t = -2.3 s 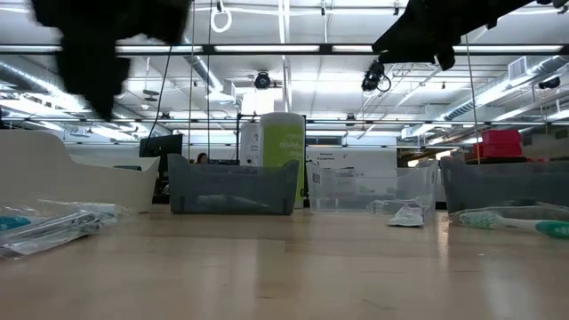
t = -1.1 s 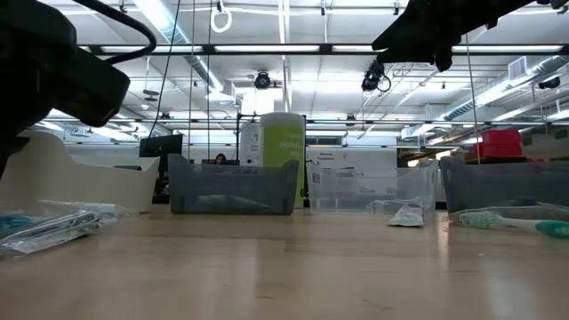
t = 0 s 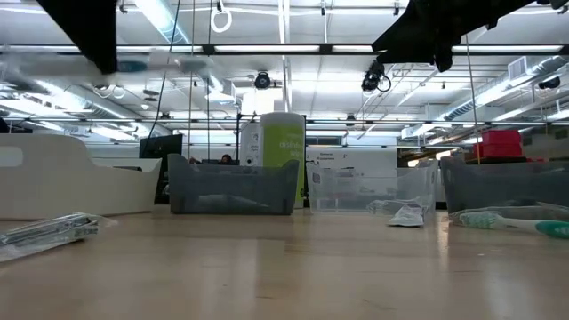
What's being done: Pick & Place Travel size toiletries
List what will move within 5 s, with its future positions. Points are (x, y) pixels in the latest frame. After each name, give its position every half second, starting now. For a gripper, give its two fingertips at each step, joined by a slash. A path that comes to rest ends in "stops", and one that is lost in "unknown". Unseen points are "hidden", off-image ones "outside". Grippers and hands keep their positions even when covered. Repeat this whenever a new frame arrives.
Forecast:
blue toothbrush in clear wrapper: (105, 66) (82, 122) (89, 158) (98, 163) (105, 167) (107, 170) (106, 171) (104, 176) (103, 179) hidden hidden
robot's left gripper: (106, 77)/(107, 76) (82, 119)/(84, 121) (66, 165)/(70, 170) (70, 165)/(75, 173) (88, 165)/(94, 176) (85, 163)/(89, 170) (153, 130)/(160, 136) (129, 147)/(135, 154) (107, 171)/(112, 177) (135, 140)/(138, 144) (173, 60)/(170, 61)

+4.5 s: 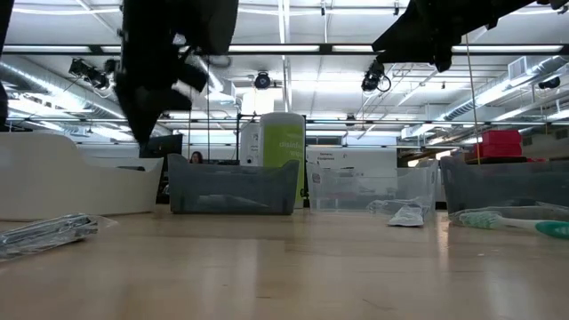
small white sachet: (406, 217) (406, 217) (406, 217) (406, 217) (406, 217) (406, 217) (408, 216) (414, 214) (407, 214) (329, 172) (263, 126)
robot's left gripper: (135, 140)/(138, 144) (173, 60)/(170, 61) (184, 37)/(183, 33) (213, 65)/(211, 60) (237, 85)/(236, 79) (250, 78)/(251, 72) (250, 78)/(251, 71) (244, 88)/(245, 82) stops
robot's right gripper: (372, 49)/(376, 59) (372, 49)/(376, 59) (373, 53)/(377, 62) (371, 59)/(374, 65) (362, 4)/(355, 21) (355, 91)/(348, 96) (363, 154)/(344, 151) (423, 214)/(381, 207) (429, 224)/(405, 221) (352, 196)/(343, 193) (249, 115)/(250, 113)

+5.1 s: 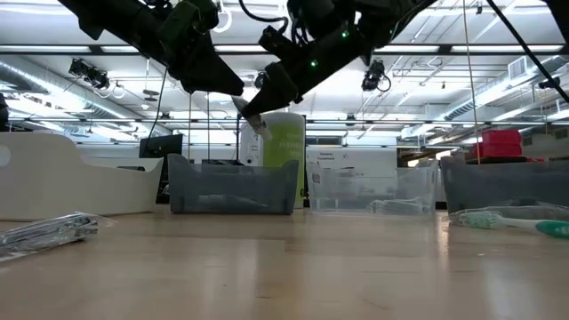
small white sachet: (252, 118) (253, 172) (249, 195) stops
silvery clear plastic packet: (48, 236) (48, 236) (48, 236) (48, 236) (58, 237) (66, 237) (70, 237) (68, 238) (156, 228) (268, 169) (289, 150)
robot's left gripper: (242, 92)/(243, 86) (242, 92)/(243, 86) (242, 92)/(243, 86) (209, 75)/(186, 52) (51, 240)/outside (114, 171)/(51, 182) (125, 233)/(69, 245) (123, 231)/(71, 240) (152, 226)/(138, 230) (260, 168)/(259, 174) (277, 144)/(277, 150)
robot's right gripper: (243, 114)/(245, 113) (257, 132)/(262, 130) (275, 99)/(275, 110) (278, 108)/(282, 125) (286, 131)/(295, 147) (278, 117)/(285, 135) (279, 119)/(286, 136) (279, 119)/(286, 136) (281, 120)/(284, 132) (288, 140)/(294, 147) (286, 147)/(296, 158)

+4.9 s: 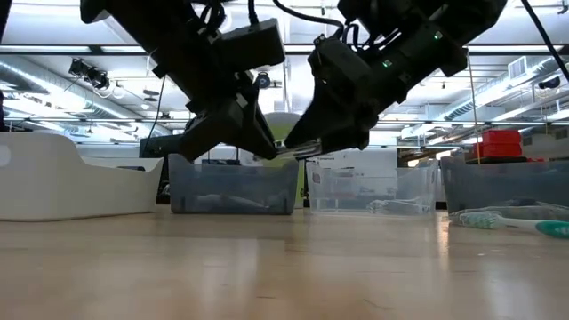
silvery clear plastic packet: (289, 151) (292, 148) (298, 168) (349, 122) (369, 150) (377, 202) (380, 206) stops
green toothbrush in clear wrapper: (537, 225) (537, 225) (537, 225) (537, 225) (537, 225) (537, 225) (537, 225) (537, 225) (537, 225) (537, 225) (518, 204)
robot's left gripper: (275, 148)/(274, 154) (278, 142)/(278, 149) (279, 147)/(280, 157) (290, 160)/(292, 168) (297, 160)/(299, 165) stops
robot's right gripper: (287, 146)/(296, 157) (288, 149)/(292, 155) (297, 160)/(298, 162) (366, 126)/(367, 127) (369, 142)/(372, 141) (365, 156)/(369, 155) (393, 69)/(387, 85) (511, 144)/(501, 155) (551, 185)/(548, 190) (552, 225)/(554, 222) (549, 227)/(549, 227)

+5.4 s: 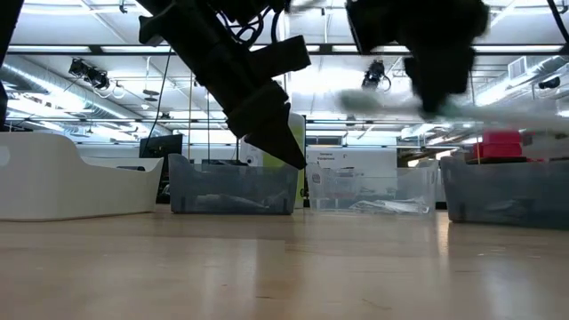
green toothbrush in clear wrapper: (449, 112) (413, 64) (366, 36) (320, 23) (300, 21) (301, 33) (292, 41) (246, 69) (161, 120) (100, 162) (98, 175)
robot's left gripper: (300, 160)/(304, 165) (300, 162)/(302, 158) (247, 40)/(249, 33) (269, 32)/(270, 19) (300, 59)/(303, 47) (314, 40)/(318, 28) (308, 62)/(309, 60) (264, 86)/(266, 85) (129, 144)/(132, 144) (81, 173)/(84, 174) (22, 176)/(24, 175)
robot's right gripper: (432, 119)/(432, 122) (378, 63)/(379, 64) (398, 20)/(399, 21) outside (291, 4)/(291, 8) (292, 10)/(292, 13) (295, 29)/(295, 34) (306, 54)/(307, 62) (308, 58)/(310, 66) (303, 48)/(304, 56) (304, 51)/(307, 60)

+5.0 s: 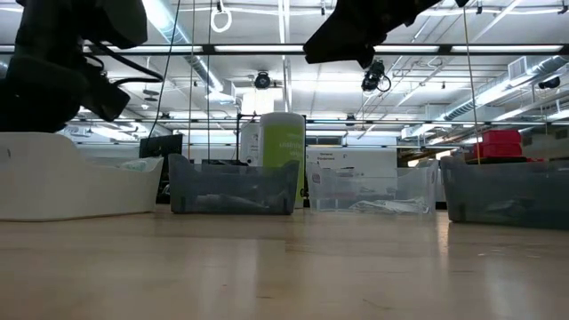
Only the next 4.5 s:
flat grey sachet: hidden hidden hidden hidden hidden hidden hidden hidden (370, 73) (339, 56)
translucent grey bin: (520, 191) (520, 191) (520, 191) (520, 191) (526, 191) (532, 192) stops
robot's left gripper: (22, 176)/(24, 175) (44, 137)/(43, 136) (213, 19)/(210, 8) (230, 9)/outside (233, 14)/(234, 1) (234, 15)/(235, 3) (233, 15)/(235, 2) (234, 14)/(235, 2) (234, 14)/(235, 2) (237, 12)/outside
robot's right gripper: (304, 51)/(307, 60) (310, 58)/(312, 67) (354, 34)/(342, 56) outside outside outside outside outside (390, 37)/(392, 36) (317, 51)/(321, 54)

